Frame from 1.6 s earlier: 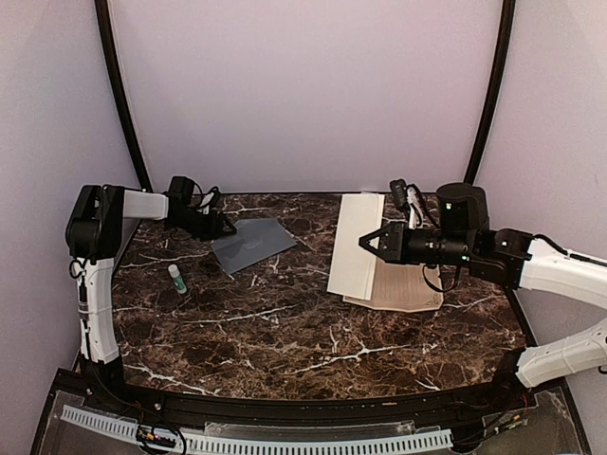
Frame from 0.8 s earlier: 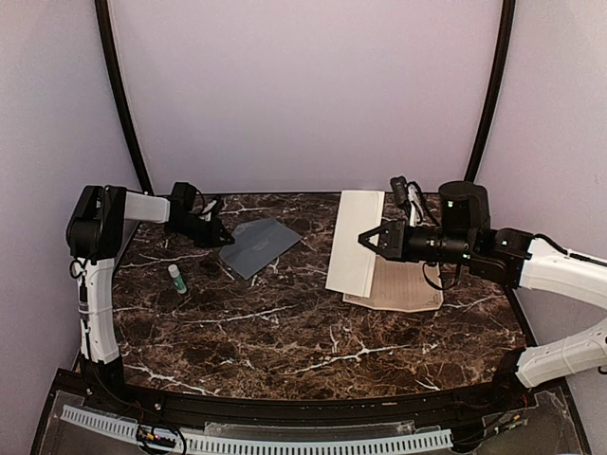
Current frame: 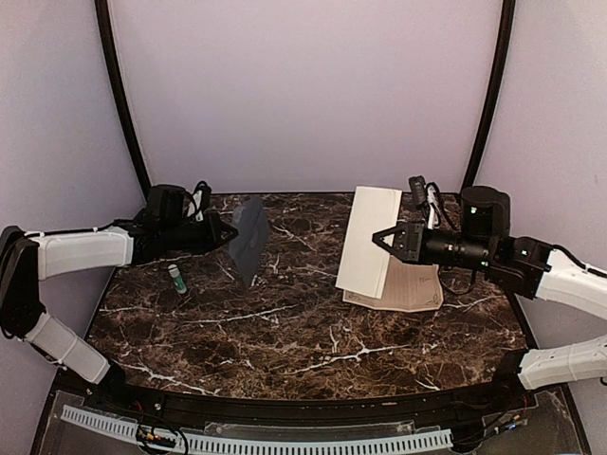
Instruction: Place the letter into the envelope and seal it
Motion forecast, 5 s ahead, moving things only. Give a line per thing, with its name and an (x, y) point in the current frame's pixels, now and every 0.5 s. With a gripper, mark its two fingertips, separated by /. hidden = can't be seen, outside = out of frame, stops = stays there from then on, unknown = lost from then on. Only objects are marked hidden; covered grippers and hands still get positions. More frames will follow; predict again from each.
grey envelope: (249, 240) (264, 274) (279, 307) (285, 321) stops
folded cream letter: (369, 242) (369, 248) (368, 253) (365, 255) (353, 263) (333, 286) (320, 297) (310, 269) (293, 220) (291, 215) (296, 227)
robot's left gripper: (236, 234)/(236, 233) (244, 281)/(245, 280) (259, 315)/(260, 314) (243, 329)/(263, 309) (262, 260)/(284, 250) (294, 251)/(309, 254) (306, 269)/(310, 271) (297, 248)/(297, 248) (262, 199)/(262, 199) (262, 197)/(262, 196) (265, 212)/(266, 211)
robot's right gripper: (374, 237)/(375, 237) (378, 245)/(378, 245) (376, 248)/(376, 248) (372, 252)/(373, 252) (362, 252)/(362, 252) (339, 290)/(339, 290) (325, 299)/(325, 299) (342, 276)/(347, 268) (350, 254)/(353, 258) (331, 243)/(332, 246) (333, 232)/(333, 232)

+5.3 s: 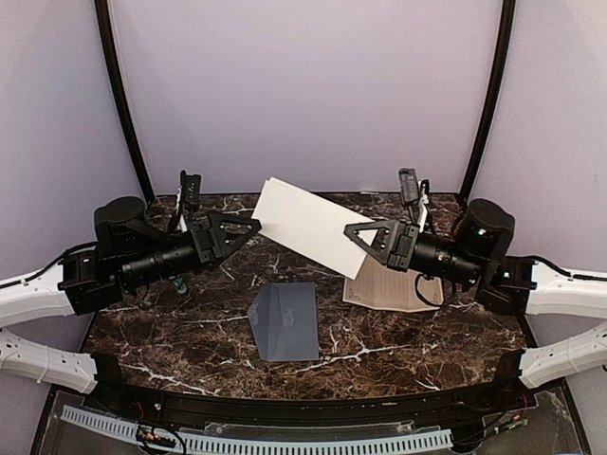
folded cream letter: (314, 227) (318, 278) (305, 312) (300, 319) (297, 303) (297, 264) (300, 254) (300, 246) (297, 260) (295, 273) (297, 273)
robot's left gripper: (244, 237)/(259, 223) (245, 215)/(266, 223) (300, 280)/(306, 297) (303, 300)/(305, 308) (303, 305)/(303, 305) (290, 237)/(291, 237) (290, 227)/(291, 227) (293, 244)/(296, 244) (288, 255)/(290, 256) (285, 261)/(286, 261) (286, 270)/(287, 270)
robot's right gripper: (346, 230)/(346, 230) (343, 275)/(343, 275) (331, 297)/(331, 297) (327, 302)/(327, 302) (324, 299)/(329, 288) (335, 269)/(342, 266) (317, 255)/(319, 255) (316, 253)/(316, 253) (312, 266)/(312, 266) (313, 275)/(313, 275) (314, 274)/(314, 274)

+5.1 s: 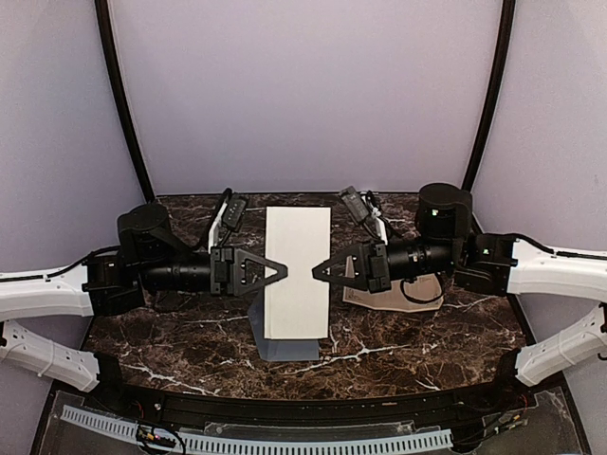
folded cream letter: (297, 273) (272, 293) (252, 305) (250, 313) (251, 314) (253, 316) (254, 320) (255, 323) (256, 325) stops
robot's left gripper: (286, 272)/(286, 272) (262, 284)/(262, 284) (245, 306)/(245, 306) (244, 312)/(245, 312) (243, 314)/(243, 313) (245, 313)/(245, 312) (244, 318)/(245, 318) (244, 323)/(245, 323) (246, 323)/(246, 323) (247, 324)/(247, 323) (244, 328)/(245, 327)
robot's right gripper: (314, 273)/(314, 273) (316, 269)/(328, 269) (319, 303)/(338, 305) (318, 317)/(336, 319) (315, 322)/(331, 324) (315, 326)/(329, 327) (315, 329)/(329, 330) (307, 330)/(320, 331) (305, 330)/(317, 331) stops

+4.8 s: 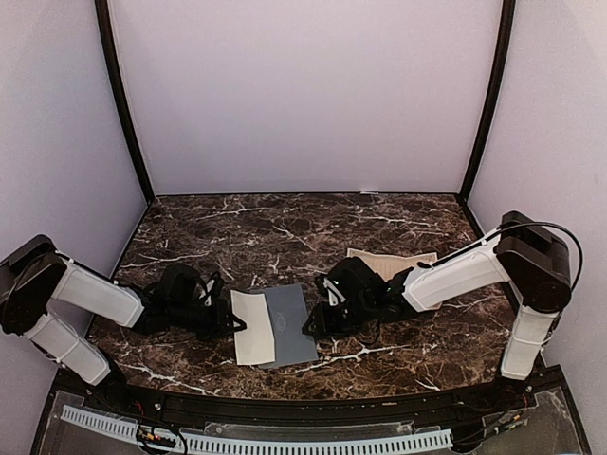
robot's right gripper: (304, 331)/(315, 332) (303, 333)/(314, 334) (302, 333)/(313, 334) (301, 336)/(310, 339) (297, 329)/(302, 331) (301, 331)/(302, 331) (302, 332)/(302, 332) (302, 333)/(302, 333) (302, 333)/(302, 333) (291, 323)/(296, 325) (293, 318)/(293, 318)

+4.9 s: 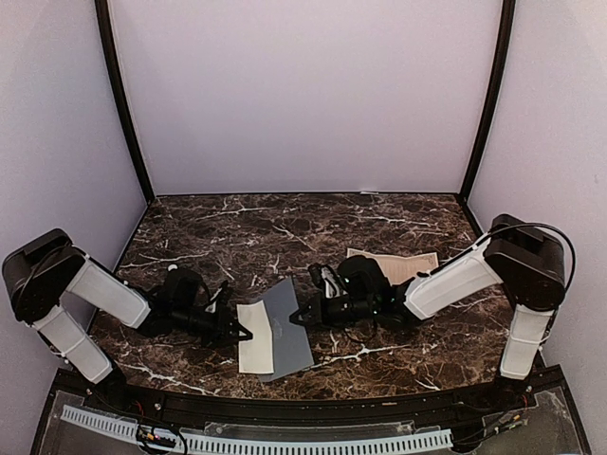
grey envelope: (278, 332) (284, 305) (284, 289) (285, 278) (281, 299) (272, 327) (269, 336) stops
folded cream letter: (260, 337) (261, 310) (271, 292) (279, 280) (277, 299) (271, 325) (267, 335) stops
robot's left gripper: (251, 337)/(251, 337) (249, 310)/(249, 310) (259, 285)/(259, 285) (268, 277)/(268, 277) (268, 290)/(268, 289) (263, 327)/(263, 327) (249, 327)/(264, 325) (238, 328)/(258, 325) (241, 333)/(259, 330) (246, 333)/(261, 331) (250, 334)/(263, 332)
robot's right gripper: (292, 318)/(292, 319) (298, 294)/(298, 294) (305, 268)/(305, 268) (305, 268)/(305, 268) (304, 287)/(305, 287) (303, 320)/(313, 322) (305, 327)/(320, 330) (296, 331)/(312, 333) (293, 334)/(309, 336) (289, 336)/(303, 337) (290, 337)/(303, 338)

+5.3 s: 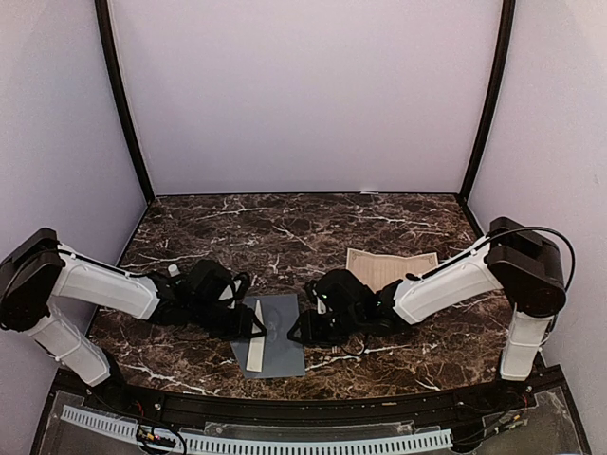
robot's left gripper: (253, 335)/(266, 333) (258, 335)/(270, 333) (244, 335)/(263, 333) (239, 352)/(257, 349) (243, 355)/(259, 353) (245, 358)/(258, 357) (249, 359)/(261, 358) (260, 362)/(266, 361) (261, 360)/(270, 359) (250, 358)/(265, 357) (255, 366)/(266, 365)
robot's right gripper: (289, 337)/(302, 338) (289, 337)/(301, 338) (291, 337)/(307, 338) (292, 351)/(306, 351) (291, 356)/(305, 357) (289, 361)/(302, 361) (288, 361)/(300, 361) (284, 362)/(296, 362) (287, 360)/(299, 360) (298, 353)/(313, 353) (301, 358)/(317, 358)

